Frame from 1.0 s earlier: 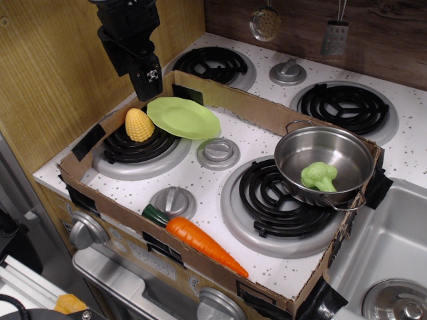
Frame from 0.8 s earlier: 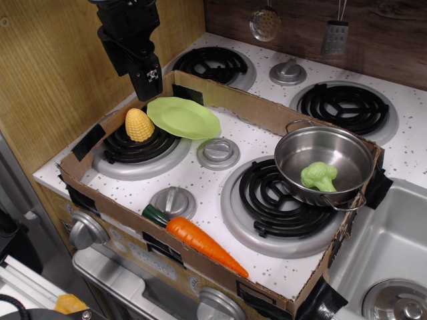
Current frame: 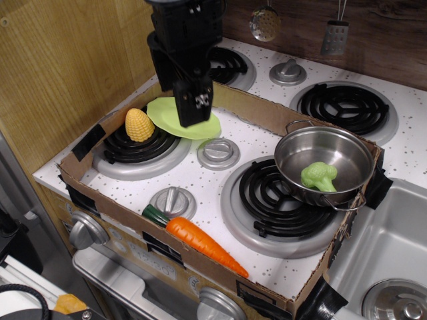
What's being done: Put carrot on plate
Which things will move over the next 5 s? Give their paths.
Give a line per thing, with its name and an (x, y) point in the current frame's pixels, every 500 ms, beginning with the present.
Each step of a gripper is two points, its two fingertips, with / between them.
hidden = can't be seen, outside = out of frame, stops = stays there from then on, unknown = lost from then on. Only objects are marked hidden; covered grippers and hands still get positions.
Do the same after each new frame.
orange toy carrot: (196, 239) (196, 239) (196, 239) (198, 236) (204, 231) (210, 215) (215, 166) (208, 104) (204, 91) (213, 105) (224, 113)
black robot gripper: (196, 124)/(181, 104) (201, 193)/(190, 168) (200, 218)/(195, 192) (197, 239)/(197, 214) (195, 245)/(198, 219) (193, 235)/(200, 209) (190, 186)/(197, 163) (188, 125)/(194, 103) (183, 109)/(191, 89) (184, 114)/(195, 97) (178, 121)/(188, 99)

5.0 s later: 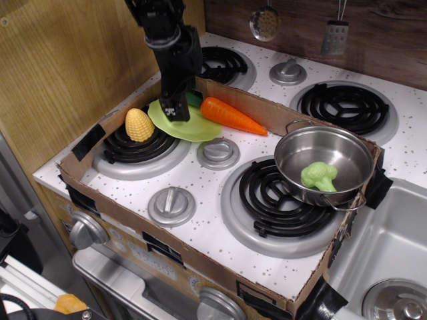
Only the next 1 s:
black robot gripper: (178, 121)/(188, 99) (186, 89)/(196, 71) (199, 69)/(207, 53)

